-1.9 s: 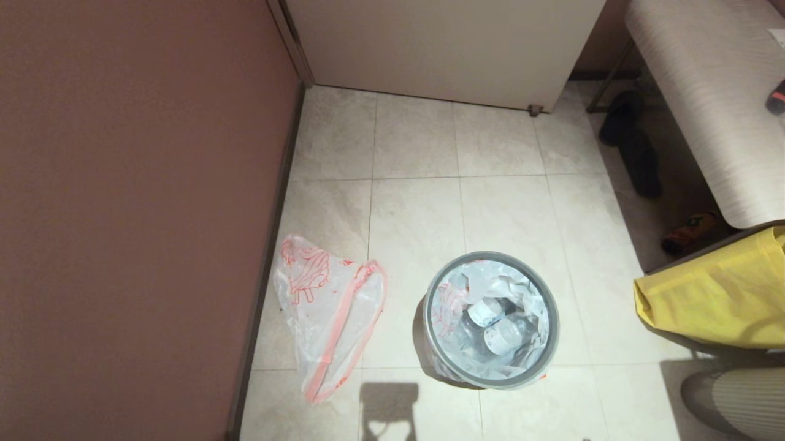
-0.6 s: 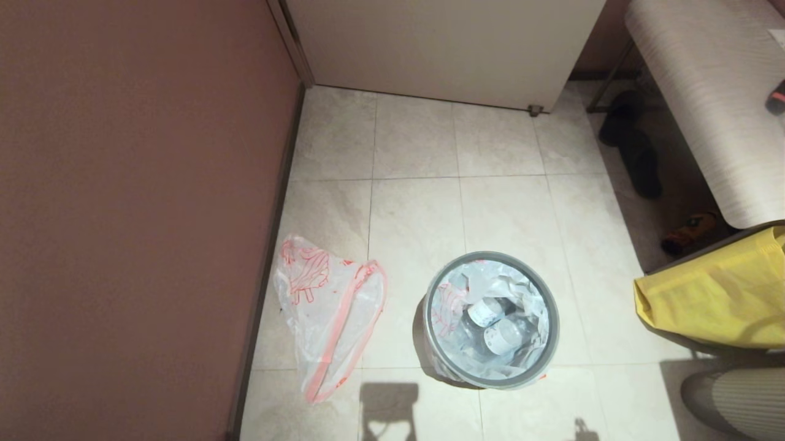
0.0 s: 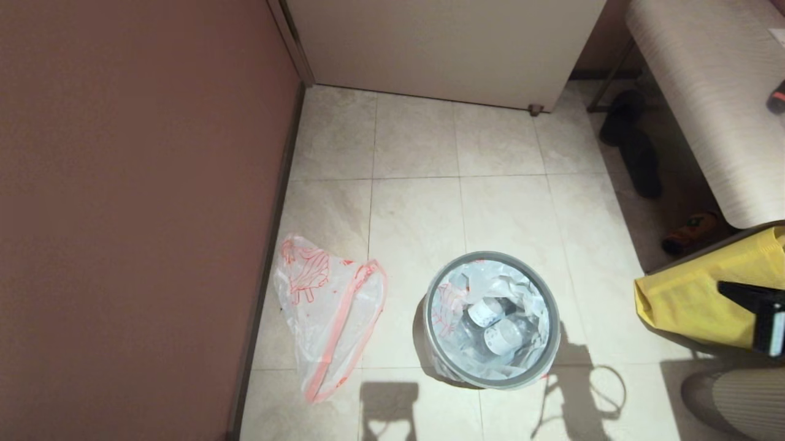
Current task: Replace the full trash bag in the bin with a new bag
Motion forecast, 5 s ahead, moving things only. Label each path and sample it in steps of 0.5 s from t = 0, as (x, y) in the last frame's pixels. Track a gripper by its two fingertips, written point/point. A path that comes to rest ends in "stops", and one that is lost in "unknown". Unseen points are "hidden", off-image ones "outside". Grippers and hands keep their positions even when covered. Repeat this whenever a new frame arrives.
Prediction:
gray bin rim ring: (493, 320) (493, 320) (493, 320) (493, 321) (495, 326) (494, 333) (501, 322) (506, 316) (510, 307) (555, 288) (617, 283)
black trash bin: (491, 321) (491, 321) (491, 321) (491, 322) (493, 326) (493, 331) (500, 323) (505, 317) (526, 311) (532, 309) (534, 309)
full white trash bag with bottles: (491, 321) (491, 321) (491, 321) (491, 322) (494, 326) (496, 331) (502, 323) (508, 317) (527, 310) (534, 309) (535, 309)
robot's right gripper: (717, 282)/(719, 282) (604, 286)/(605, 286) (555, 301)/(570, 296) (545, 307)/(557, 303) (552, 301)/(555, 300) (549, 301)/(552, 300) (555, 298)/(558, 297) (562, 291)/(565, 291) (564, 288)/(567, 288) (616, 262)/(620, 262) (701, 271)/(705, 271)

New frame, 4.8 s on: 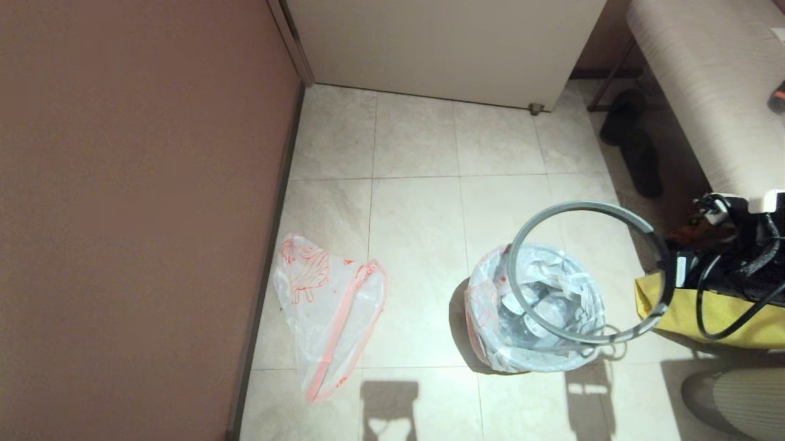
gray bin rim ring: (590, 273) (657, 298) (712, 324) (673, 346) (609, 351) (587, 350) (596, 342) (598, 359) stops
black trash bin: (534, 309) (534, 309) (534, 309) (533, 309) (529, 309) (525, 307) (525, 307) (525, 307) (525, 307) (520, 306) (499, 304)
full white trash bag with bottles: (535, 309) (535, 309) (535, 309) (533, 309) (529, 310) (525, 307) (525, 307) (525, 307) (525, 307) (521, 306) (500, 304)
robot's right gripper: (660, 263)/(664, 263) (765, 285)/(769, 286) outside (742, 335)/(746, 335) (656, 331)/(659, 331) (621, 320)/(624, 319) (639, 321)/(643, 321) (634, 337)/(666, 334) (613, 355)/(641, 355) (598, 369)/(598, 369) (564, 354)/(565, 354)

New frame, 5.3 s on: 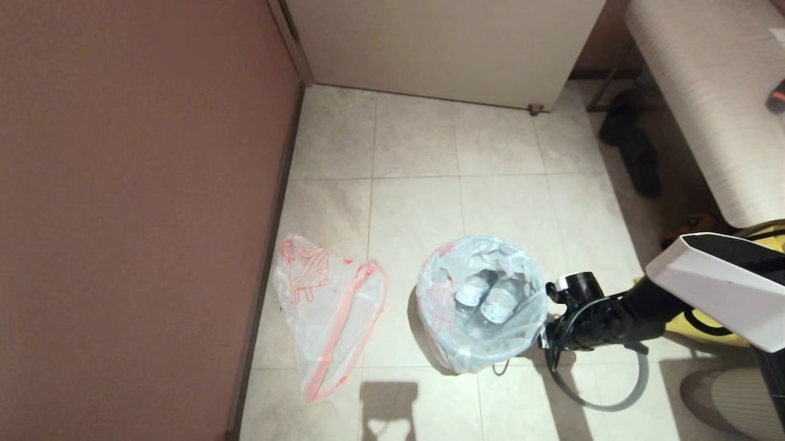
robot's right gripper: (545, 346)/(546, 346) (539, 325)/(540, 325) (553, 314)/(554, 315) (551, 321)/(552, 321) (533, 324)/(554, 329) (522, 320)/(552, 325) (523, 324)/(557, 329) (533, 326)/(555, 328) (554, 336)/(555, 336) (562, 318)/(563, 318) (563, 295)/(564, 295)

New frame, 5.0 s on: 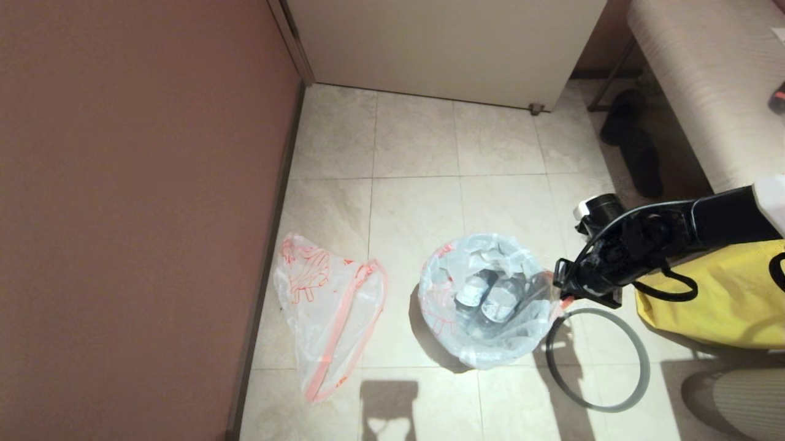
robot's right gripper: (563, 295)/(564, 295) (550, 282)/(551, 282) (543, 293)/(544, 294) (525, 317)/(526, 317) (516, 318)/(517, 318) (526, 306)/(527, 306) (525, 305)/(526, 305) (520, 295)/(521, 296) (543, 294)/(544, 294) (566, 296)/(566, 297) (541, 293)/(541, 294)

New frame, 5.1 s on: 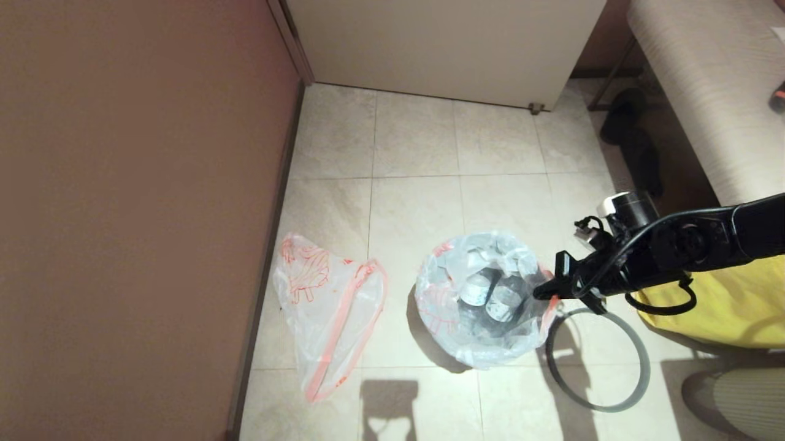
black trash bin: (482, 301) (484, 303) (469, 290) (470, 295) (465, 292) (466, 287) (490, 299) (482, 302) (469, 309) (485, 322) (501, 335)
full white trash bag with bottles: (486, 299) (486, 301) (469, 287) (470, 293) (465, 289) (467, 283) (493, 296) (483, 293) (468, 295) (485, 314) (501, 334)
robot's right gripper: (535, 293)/(535, 294) (505, 302)/(505, 302) (469, 301)/(470, 301) (472, 317)/(473, 318) (481, 298)/(482, 298) (498, 266)/(499, 267) (522, 262)/(523, 263) (506, 282)/(507, 283) (508, 301)/(508, 302) (513, 317)/(514, 317) (491, 342)/(492, 343)

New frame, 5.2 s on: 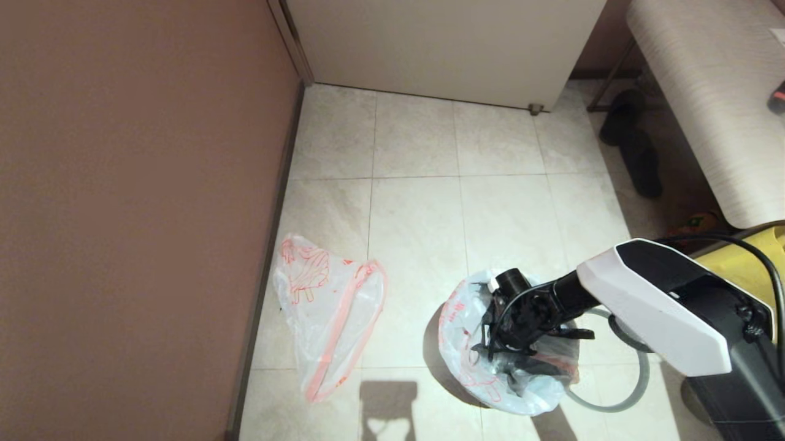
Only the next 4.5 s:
black trash bin: (508, 341) (506, 339) (510, 342) (512, 343) (497, 314) (532, 321) stops
full white trash bag with bottles: (508, 342) (506, 340) (510, 343) (512, 344) (510, 319) (559, 326) (604, 300) (636, 234) (664, 168) (672, 145)
robot's right gripper: (493, 350)/(494, 350) (496, 357)/(497, 357) (507, 353)/(507, 353) (534, 339)/(535, 339) (574, 302)/(575, 303) (608, 276)/(610, 277) (708, 202)/(708, 203) outside outside outside

